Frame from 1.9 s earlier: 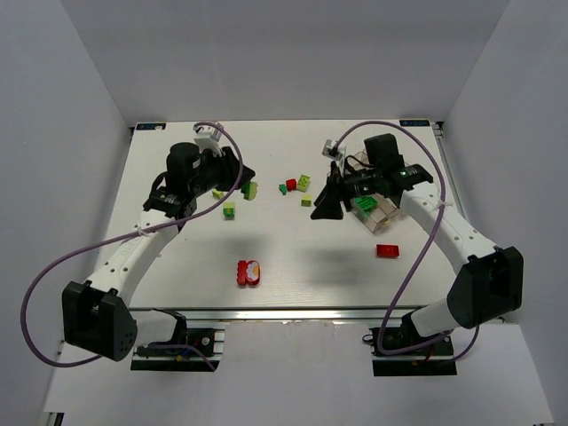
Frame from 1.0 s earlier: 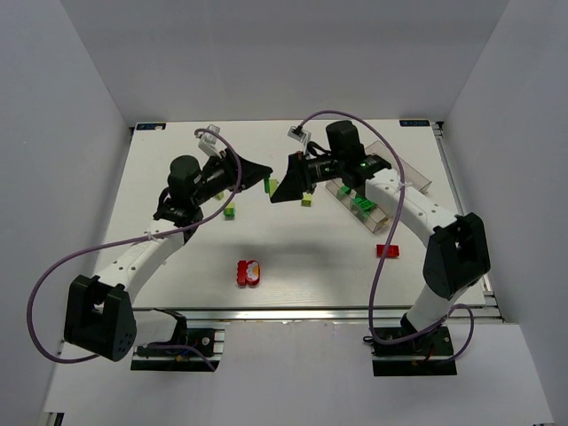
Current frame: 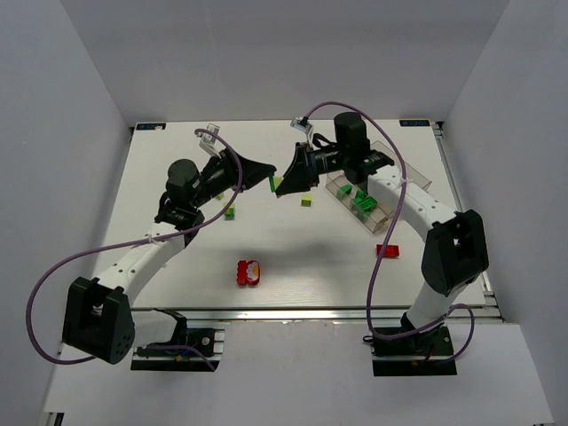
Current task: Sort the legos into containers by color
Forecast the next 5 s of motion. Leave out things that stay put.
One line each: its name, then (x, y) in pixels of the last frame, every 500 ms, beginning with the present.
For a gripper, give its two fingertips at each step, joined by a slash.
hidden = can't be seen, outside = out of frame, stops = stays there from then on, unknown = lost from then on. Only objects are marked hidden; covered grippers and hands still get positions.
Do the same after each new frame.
flat green lego: (272, 184) (268, 186) (287, 191) (336, 187) (358, 181) (353, 185) (354, 191) stops
rectangular lime lego: (278, 185) (304, 174) (369, 166) hidden (379, 188) (378, 189) (378, 189) hidden hidden hidden hidden
robot's left gripper: (270, 168)/(274, 167) (265, 172)/(270, 171) (287, 179)/(291, 177) (338, 176)/(343, 174) (358, 171)/(364, 170) (354, 174)/(362, 173) (345, 175)/(356, 174) (273, 158)/(289, 156) (266, 193)/(283, 192) (275, 193)/(290, 193) (275, 192)/(285, 192)
robot's right gripper: (274, 191)/(275, 188) (300, 180)/(300, 177) (368, 172)/(377, 170) (379, 180)/(388, 177) (373, 181)/(395, 175) (373, 180)/(394, 169) (370, 183)/(388, 171) (366, 189)/(382, 175) stops

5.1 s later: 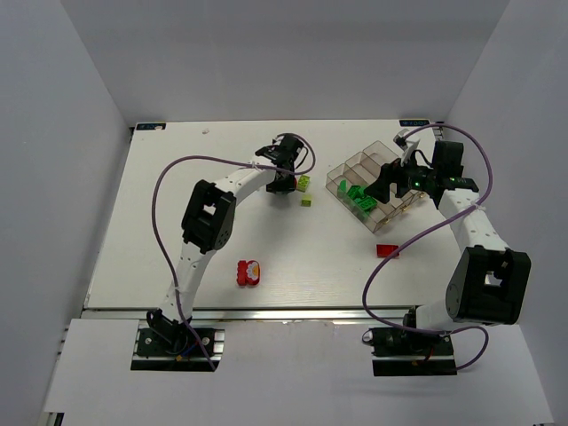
small green lego: hidden (283, 189) (290, 196) (339, 188) (341, 188) (341, 188) (341, 188) hidden hidden hidden hidden
robot's left gripper: (275, 191)/(286, 191) (278, 188)/(284, 187) (281, 198)/(287, 198) (341, 177)/(346, 178) (344, 178)/(354, 178) (334, 175)/(342, 175) (232, 180)/(257, 175) (216, 210)/(235, 209) (219, 207)/(234, 208) (222, 202)/(234, 202) (222, 202)/(235, 202)
robot's right gripper: (365, 190)/(381, 178) (365, 190)/(381, 179) (365, 191)/(380, 180) (372, 185)/(375, 183) (369, 190)/(378, 184) (363, 196)/(377, 182) (331, 213)/(335, 199) (323, 210)/(327, 201) stops

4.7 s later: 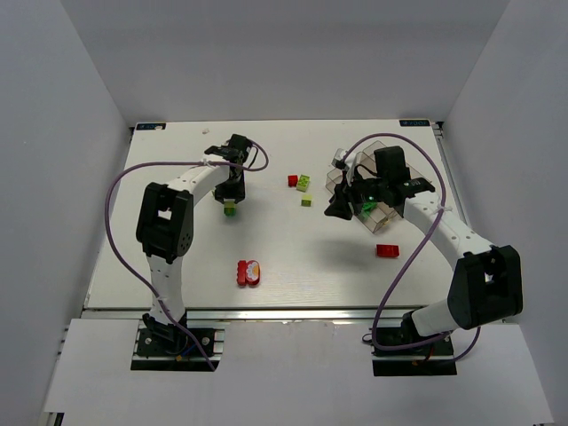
square green lego: (230, 210) (230, 210) (230, 211) (231, 211) (255, 195) (281, 179) (304, 164) (304, 164) (305, 165) hidden (319, 185)
square lime lego: (230, 204) (230, 204) (230, 205) (231, 206) (256, 189) (282, 171) (305, 154) (305, 154) (307, 157) (308, 158) (304, 152)
robot's left gripper: (223, 202)/(234, 202) (222, 202)/(235, 202) (223, 203)/(236, 203) (225, 206)/(235, 206) (251, 190)/(261, 187) (290, 160)/(294, 155) (302, 159)/(304, 154) (302, 159)/(304, 155) stops
robot's right gripper: (324, 212)/(329, 202) (324, 212)/(329, 201) (324, 212)/(329, 201) (324, 212)/(329, 201) (318, 214)/(326, 200) (302, 190)/(305, 190) (299, 177)/(301, 178) (299, 173)/(301, 174) (299, 170)/(300, 172) (300, 170)/(300, 172) (310, 179)/(311, 180)

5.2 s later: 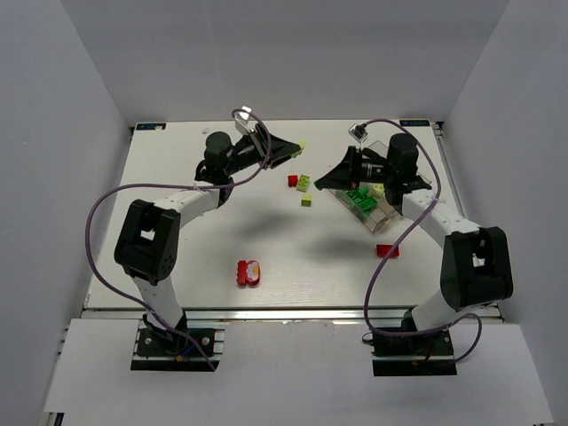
square green lego: (319, 185) hidden (355, 185) (349, 188) (346, 188) (346, 188) (346, 188) (346, 188) (346, 188) hidden hidden
square lime lego: (300, 147) (304, 162) (311, 175) (323, 169) (351, 169) (365, 165) (367, 174) (365, 177) (363, 177) hidden hidden
robot's left gripper: (299, 152)/(300, 148) (299, 165)/(303, 161) (307, 181)/(312, 177) (314, 176)/(320, 173) (347, 173)/(353, 169) (364, 171)/(369, 165) (366, 167)/(374, 154) (351, 165)/(353, 163) (240, 162)/(266, 150) (201, 222)/(227, 208) (190, 231)/(214, 212)
robot's right gripper: (316, 183)/(317, 183) (349, 176)/(358, 174) (354, 184)/(363, 182) (345, 184)/(366, 180) (395, 155)/(395, 155) (387, 174)/(387, 174) (387, 175)/(387, 175) (374, 190)/(385, 180) (384, 241)/(388, 214) (318, 225)/(327, 209) (293, 195)/(312, 192)

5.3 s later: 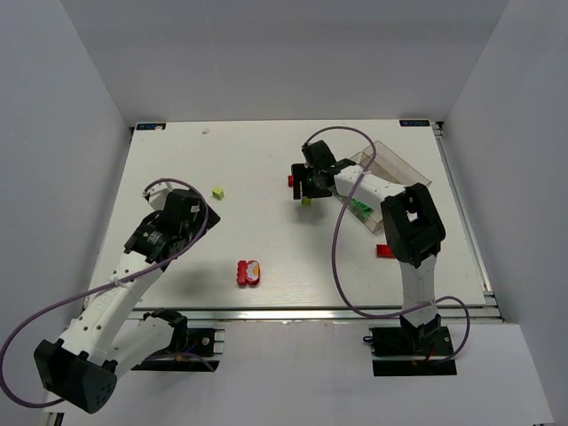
small lime lego: (306, 201) (306, 201) (311, 176) hidden hidden (375, 185) hidden hidden hidden hidden hidden
small lime lego: (217, 193) (217, 193) (217, 193) hidden hidden hidden hidden hidden (218, 195) (273, 181) (321, 172)
robot's left gripper: (189, 235)/(212, 215) (187, 241)/(209, 220) (196, 235)/(220, 217) (203, 225)/(225, 207) (203, 226)/(225, 208) (200, 217)/(222, 199) (208, 199)/(224, 187) (211, 201)/(220, 194) (214, 200)/(219, 197) (272, 187)/(279, 185) (326, 162)/(332, 159)
robot's right gripper: (295, 197)/(314, 196) (300, 200)/(309, 199) (297, 186)/(304, 182) (370, 170)/(379, 169) (376, 182)/(385, 182) (363, 183)/(383, 177) (358, 176)/(362, 172) (356, 183)/(360, 178) (356, 183)/(360, 178) (358, 182)/(359, 181) (373, 170)/(375, 168)

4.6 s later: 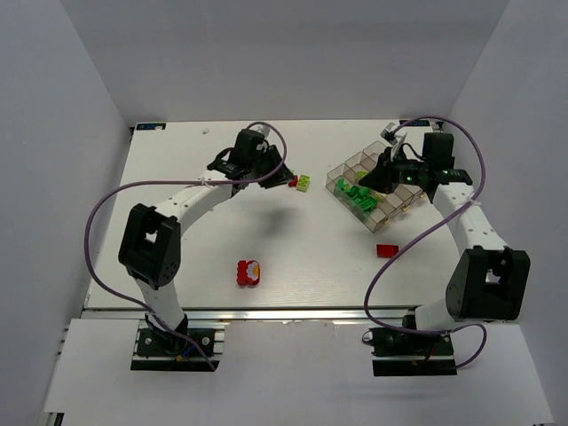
small lime lego: (290, 177) (333, 170) (363, 167) (369, 169) (370, 170) hidden hidden hidden hidden hidden (369, 170)
rectangular lime lego: (304, 183) (304, 183) (304, 183) hidden hidden (304, 183) (304, 183) (304, 183) (305, 178) (308, 169) (310, 163)
robot's left gripper: (287, 180)/(294, 177) (339, 164)/(345, 161) (365, 171)/(370, 167) (367, 170)/(374, 161) (347, 164)/(347, 164) (246, 165)/(264, 154) (214, 206)/(233, 191) (210, 218)/(228, 201) (212, 218)/(230, 202) (222, 217)/(241, 201) (233, 218)/(252, 205)
robot's right gripper: (359, 181)/(361, 180) (378, 170)/(380, 168) (382, 175)/(385, 174) (383, 178)/(386, 176) (369, 191)/(380, 177) (309, 178)/(323, 160) (299, 186)/(311, 170) (299, 194)/(310, 178) (300, 190)/(308, 178) (302, 190)/(308, 180) (343, 165)/(356, 159)

